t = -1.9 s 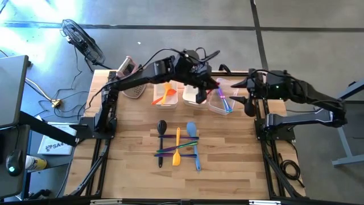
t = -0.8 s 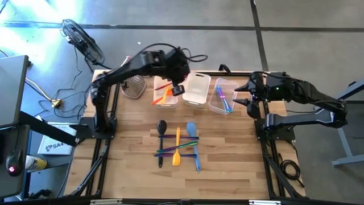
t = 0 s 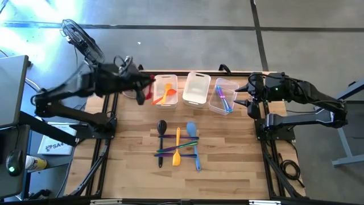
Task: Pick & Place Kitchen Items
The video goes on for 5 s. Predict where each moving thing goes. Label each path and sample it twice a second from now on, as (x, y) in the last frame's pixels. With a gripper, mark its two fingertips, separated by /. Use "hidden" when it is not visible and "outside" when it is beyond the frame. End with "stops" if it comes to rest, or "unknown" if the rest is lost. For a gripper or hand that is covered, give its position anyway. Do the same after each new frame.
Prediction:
red plastic spoon: (150, 87) (164, 85) (165, 83) (165, 84) (165, 85) (164, 86) (164, 87) (165, 88) (169, 89) stops
robot's left gripper: (155, 77)/(156, 78) (167, 77)/(167, 78) (171, 78)/(171, 79) (170, 81)/(170, 82) (171, 83)/(171, 85) (170, 83)/(171, 84) (170, 82)/(171, 84) (168, 82)/(169, 84) (165, 82)/(168, 86) (167, 79)/(169, 84) (171, 75)/(174, 80)
robot's right gripper: (233, 101)/(235, 92) (233, 101)/(233, 92) (233, 104)/(233, 95) (232, 103)/(233, 94) (228, 104)/(228, 95) stops

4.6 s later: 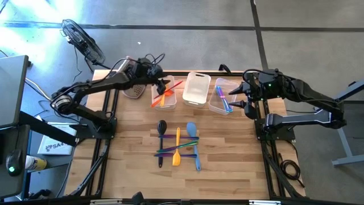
robot's left gripper: (168, 76)/(171, 81) (172, 78)/(174, 84) (168, 102)/(170, 109) (156, 123)/(159, 131) (145, 142)/(146, 150) (142, 147)/(143, 156) stops
robot's right gripper: (228, 103)/(228, 94) (229, 107)/(228, 99) (227, 125)/(223, 117) (202, 130)/(199, 121) (185, 143)/(183, 134) (183, 150)/(181, 141) (183, 148)/(181, 140) (183, 151)/(181, 143) stops

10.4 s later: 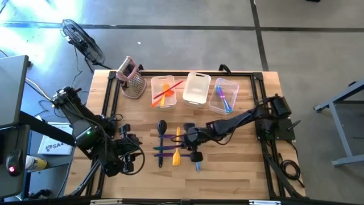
iridescent knife with green handle: (175, 146) (187, 134) (202, 124) (218, 113) (234, 102) (229, 100) (227, 98) stops
robot's left gripper: (142, 144)/(143, 153) (142, 142)/(143, 151) (144, 143)/(145, 151) (145, 142)/(147, 151) (144, 141)/(146, 149) (142, 139)/(143, 147) (139, 137)/(141, 145) (140, 132)/(142, 141) (139, 131)/(141, 140) (140, 135)/(142, 143) (141, 146)/(143, 154)
robot's right gripper: (181, 148)/(180, 147) (192, 138)/(192, 137) (222, 126)/(223, 125) (239, 121)/(240, 120) (238, 109)/(239, 109) (233, 109)/(234, 109) (228, 106)/(229, 105) (228, 99)/(229, 99) (225, 99)/(228, 97) (225, 97)/(228, 96) (219, 111)/(221, 109)

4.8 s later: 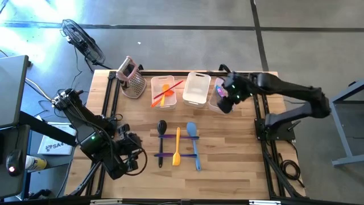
robot's left gripper: (142, 141)/(144, 150) (152, 145)/(156, 151) (165, 143)/(172, 146) (180, 149)/(184, 149) (180, 146)/(184, 147) (181, 144)/(185, 146) (182, 143)/(188, 146) (182, 141)/(189, 146) (182, 141)/(189, 146) (184, 144)/(192, 147) (201, 145)/(209, 147)
robot's right gripper: (220, 104)/(223, 102) (219, 122)/(221, 119) (223, 126)/(223, 122) (230, 126)/(230, 122) (228, 126)/(228, 122) (226, 124)/(226, 120) (224, 121)/(224, 116) (221, 120)/(221, 116) (220, 120)/(220, 116) (222, 123)/(221, 119) (229, 129)/(227, 125)

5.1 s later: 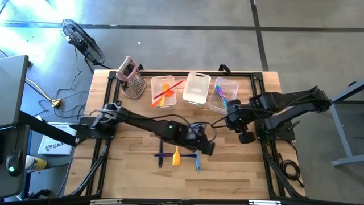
robot's left gripper: (202, 145)/(210, 148) (184, 149)/(193, 150) (178, 151)/(188, 152) (175, 151)/(185, 152) (176, 147)/(186, 148) (174, 150)/(184, 152) (172, 149)/(181, 151) (173, 148)/(183, 150) (173, 151)/(182, 153) (175, 150)/(184, 151) (178, 150)/(182, 151)
robot's right gripper: (230, 130)/(229, 125) (245, 125)/(243, 121) (257, 121)/(255, 116) (260, 120)/(258, 116) stops

